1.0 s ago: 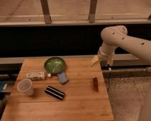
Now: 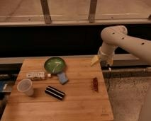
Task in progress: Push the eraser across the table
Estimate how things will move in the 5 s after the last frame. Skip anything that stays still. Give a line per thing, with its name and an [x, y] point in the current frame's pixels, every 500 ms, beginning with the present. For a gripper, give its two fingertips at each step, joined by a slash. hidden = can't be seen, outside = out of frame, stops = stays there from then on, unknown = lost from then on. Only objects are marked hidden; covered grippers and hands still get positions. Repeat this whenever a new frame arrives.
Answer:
robot's right gripper: [92, 67]/[108, 65] [92, 67]/[108, 65] [96, 67]/[103, 66] [99, 66]/[100, 66] [86, 67]/[87, 66] [77, 72]/[78, 71] [77, 72]/[78, 71] [74, 79]/[75, 79] [66, 88]/[67, 87] [62, 91]/[63, 91] [58, 95]/[59, 95]

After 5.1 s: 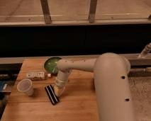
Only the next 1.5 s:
black eraser with white stripes: [52, 95] [44, 96] [38, 93] [37, 93]
robot's right gripper: [57, 96]/[58, 96] [46, 101]/[47, 100] [38, 99]/[38, 99] [49, 90]/[49, 89]

